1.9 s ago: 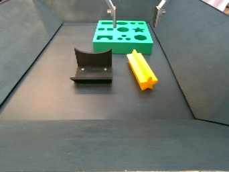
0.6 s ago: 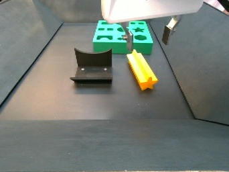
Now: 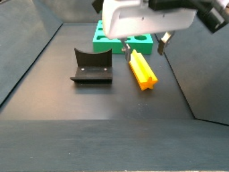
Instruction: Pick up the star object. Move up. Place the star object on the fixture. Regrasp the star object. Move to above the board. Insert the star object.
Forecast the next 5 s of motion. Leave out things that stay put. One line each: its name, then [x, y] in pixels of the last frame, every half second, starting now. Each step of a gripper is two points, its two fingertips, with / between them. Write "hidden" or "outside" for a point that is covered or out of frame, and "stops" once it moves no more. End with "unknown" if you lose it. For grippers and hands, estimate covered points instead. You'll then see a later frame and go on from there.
yellow star-shaped peg: [142, 70] [142, 70] [142, 70] [142, 70] [141, 70] [141, 70] [141, 70] [142, 69] [142, 68] [144, 60] [147, 47]
gripper: [129, 59]/[158, 54] [128, 65]/[155, 60] [131, 67]/[157, 62] [130, 65]/[155, 60] [127, 70]/[150, 66] [126, 73]/[149, 68] [133, 72]/[143, 70] [134, 71]/[145, 69] [135, 71]/[145, 69] [135, 63]/[146, 61] [137, 51]/[148, 49]

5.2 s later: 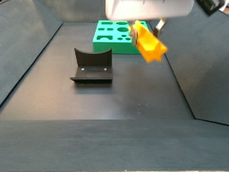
yellow star-shaped peg: [148, 41] [149, 27] [139, 25] [127, 25] [115, 22] [102, 20] [91, 17] [92, 23] [92, 41] [91, 52] [91, 53]
gripper: [137, 45]/[150, 43] [140, 25]/[153, 24] [129, 26]/[143, 25] [118, 27]/[132, 27] [109, 27]/[123, 27] [95, 19]/[109, 19] [84, 16]/[98, 17] [85, 18]/[99, 19] [87, 43]/[99, 43] [86, 55]/[97, 55] [81, 54]/[102, 54]

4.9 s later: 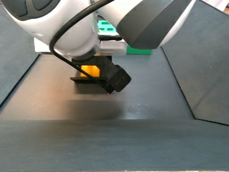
gripper: [86, 55]/[97, 55] [76, 44]/[103, 45] [71, 23]/[101, 24] outside outside outside outside outside outside outside [76, 1]/outside

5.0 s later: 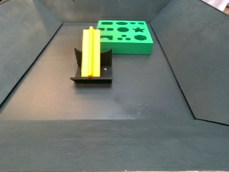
yellow star-shaped peg: [91, 52] [92, 52] [92, 51] [91, 47] [83, 31] [76, 14] [74, 1] [93, 0] [111, 0] hidden hidden
gripper: [76, 1]/outside [79, 25]/[107, 23] [81, 41]/[106, 39] [85, 40]/[97, 39] [78, 24]/[92, 23] outside outside outside outside outside outside

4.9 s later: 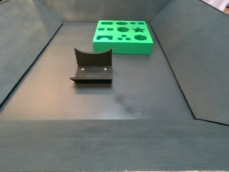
yellow star-shaped peg: hidden hidden [130, 0] [131, 0] [133, 1] [136, 1] [139, 1] [141, 1] [142, 2] [140, 2] [137, 3]

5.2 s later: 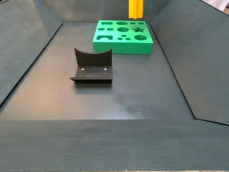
yellow star-shaped peg: [136, 3] [137, 4] [138, 5] [139, 6] [139, 8] [139, 9] [138, 10] [139, 10] [140, 11] [139, 12] [138, 14]
gripper: outside outside outside outside outside outside outside outside outside outside [136, 2]/[144, 2]

